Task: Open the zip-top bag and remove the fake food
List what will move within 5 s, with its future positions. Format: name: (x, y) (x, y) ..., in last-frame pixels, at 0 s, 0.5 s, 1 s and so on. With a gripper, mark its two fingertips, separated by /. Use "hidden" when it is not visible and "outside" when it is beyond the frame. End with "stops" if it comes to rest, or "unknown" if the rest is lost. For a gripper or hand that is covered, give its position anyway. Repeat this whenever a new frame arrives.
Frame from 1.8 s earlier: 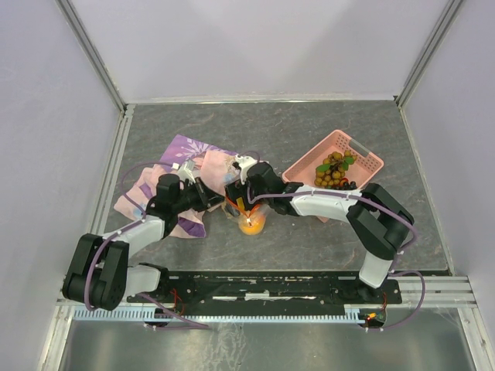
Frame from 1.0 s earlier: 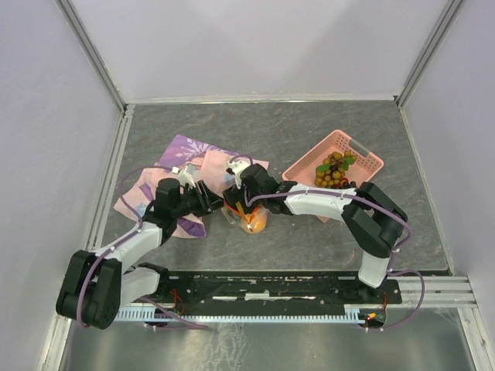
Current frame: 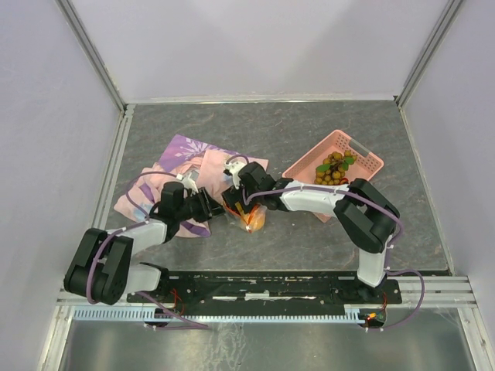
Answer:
clear zip-top bag with red seal: (244, 209) (247, 213) (250, 209) (249, 208) (249, 206) (249, 206) (255, 203) (261, 193) (260, 190) (260, 192) (262, 197)
yellow fake lemon: (237, 206) (234, 205) (236, 203) (236, 202) (239, 200) (240, 199) (243, 196) (246, 183) (244, 180) (247, 182) (255, 185)
yellow-orange fake peach: (254, 220) (254, 223) (254, 222) (255, 221) (258, 219) (261, 218) (262, 217) (261, 210) (257, 206) (255, 208) (253, 212)
robot's left gripper: (224, 212)/(228, 210) (218, 205)/(225, 202) (217, 204)/(227, 200) (219, 206)/(226, 202) (224, 205)/(228, 202) (225, 205)/(230, 202) (217, 195)/(227, 191) (224, 201)/(232, 200) (237, 201)/(243, 201) (241, 200)/(241, 200) (238, 203)/(238, 203)
robot's right gripper: (229, 215)/(245, 203) (234, 216)/(247, 205) (240, 210)/(251, 201) (237, 208)/(252, 198) (232, 204)/(248, 195) (232, 206)/(248, 197) (240, 207)/(255, 200) (244, 186)/(256, 183) (241, 180)/(251, 179) (244, 184)/(254, 183) (253, 191)/(264, 190)

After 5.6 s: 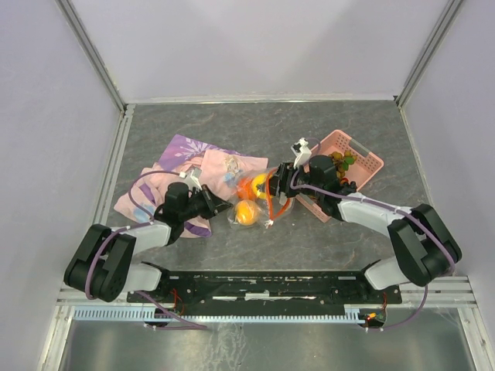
yellow fake lemon: (263, 185) (268, 187) (275, 188) (283, 186) (294, 183) (306, 181) (311, 180) (307, 180) (302, 180) stops
robot's right gripper: (260, 188)/(271, 186) (265, 190)/(277, 187) (270, 191)/(282, 188) (279, 190)/(291, 185) (290, 185)/(303, 182) (303, 181)/(315, 181) (307, 179)/(319, 181) (305, 180)/(317, 183) (304, 179)/(320, 184) (307, 176)/(324, 179) (303, 174)/(317, 173)

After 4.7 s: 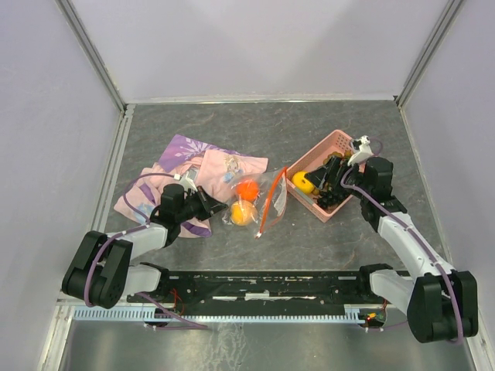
clear zip-top bag with red seal: (256, 200) (256, 201) (256, 201) (256, 202) (255, 204) (254, 206) (253, 206) (253, 206) (251, 207) (249, 209) (246, 211)
robot's right gripper: (306, 175)/(323, 176) (292, 180)/(305, 174) (277, 195)/(285, 186) (273, 202)/(278, 197) (270, 205)/(276, 201) (266, 210)/(272, 206) (261, 210)/(268, 205) (257, 209)/(264, 204) (249, 211)/(258, 204) (242, 217)/(254, 208) (236, 224)/(251, 211)

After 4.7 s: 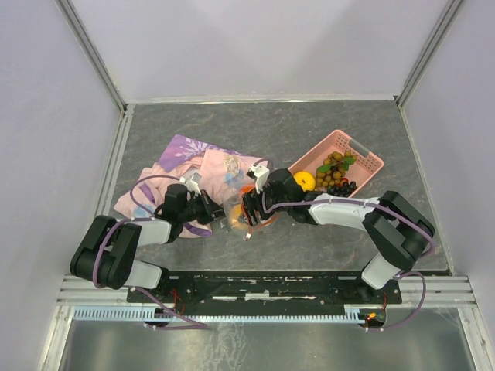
clear zip-top bag with red seal: (247, 209) (245, 213) (243, 214) (246, 213) (251, 212) (254, 211) (255, 211) (260, 209) (259, 208) stops
yellow-orange fake peach: (242, 216) (244, 216) (245, 218) (249, 216) (256, 211) (262, 209) (266, 209) (267, 206) (266, 206) (268, 203) (271, 202)
robot's left gripper: (229, 213)/(229, 213) (230, 213)/(230, 213) (230, 214)/(230, 214) (231, 214)/(231, 214) (230, 212)/(230, 212) (229, 210)/(229, 210) (222, 208)/(231, 204) (225, 222)/(234, 216) (233, 220)/(233, 220) (228, 211)/(228, 211) (221, 212)/(221, 212)
robot's right gripper: (239, 220)/(252, 209) (235, 227)/(250, 214) (233, 228)/(247, 215) (239, 227)/(253, 212) (248, 220)/(262, 205) (253, 218)/(267, 204) (257, 217)/(270, 204) (258, 213)/(271, 201) (255, 213)/(269, 203) (258, 210)/(271, 200) (261, 210)/(275, 200)

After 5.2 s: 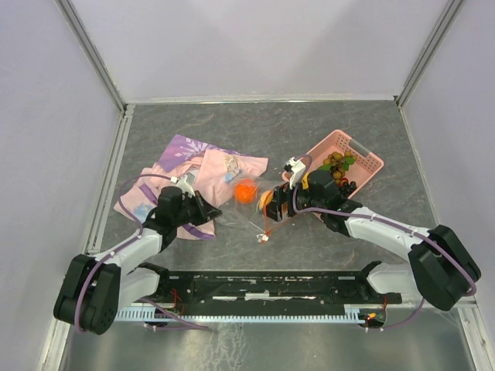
yellow-orange fake peach: (271, 202) (267, 209) (270, 209) (277, 206) (288, 201) (307, 192) (326, 183) (338, 178) (337, 174) (337, 166) (334, 173)
brown fake longan bunch with leaves: (333, 170) (333, 170) (333, 170) (333, 170) (333, 170) (333, 170) (333, 170) (333, 170) (331, 167) (330, 160) (333, 152)
robot's right gripper: (261, 211)/(275, 201) (257, 219)/(271, 208) (260, 216)/(272, 200) (266, 215)/(279, 199) (276, 212)/(290, 196) (289, 195)/(306, 183) (312, 180)/(331, 179) (326, 178)/(344, 183) (326, 172)/(343, 179) (327, 162)/(345, 169) (327, 161)/(347, 168)

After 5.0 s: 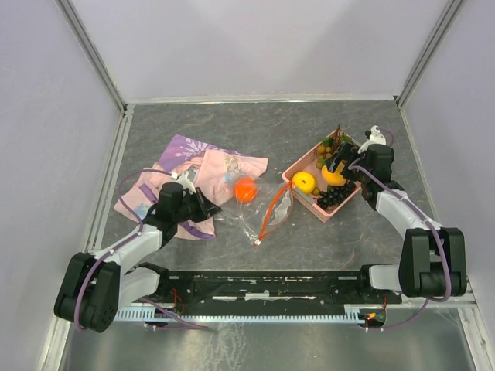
clear zip-top bag with red seal: (258, 209) (258, 209) (258, 209) (258, 209) (257, 209) (256, 208) (255, 207) (252, 205) (249, 202) (244, 196) (241, 198)
bright orange fake tangerine: (245, 190) (246, 190) (246, 190) (246, 190) (246, 190) (246, 190) (247, 190) (248, 189) (246, 187) (240, 187) (235, 189)
robot's left gripper: (220, 209)/(220, 209) (220, 209)/(220, 209) (221, 209)/(221, 209) (221, 208)/(221, 208) (222, 208)/(222, 208) (223, 209)/(223, 209) (224, 210)/(224, 210) (226, 213)/(226, 213) (227, 213)/(227, 213) (229, 215)/(229, 215) (231, 217)/(231, 217)
robot's right gripper: (327, 161)/(348, 167) (328, 159)/(350, 164) (317, 167)/(336, 169) (293, 182)/(307, 176) (283, 203)/(294, 193) (278, 214)/(286, 208) (266, 208)/(275, 202) (256, 202)/(266, 197) (248, 195)/(263, 190) (237, 188)/(255, 183) (231, 192)/(249, 186)

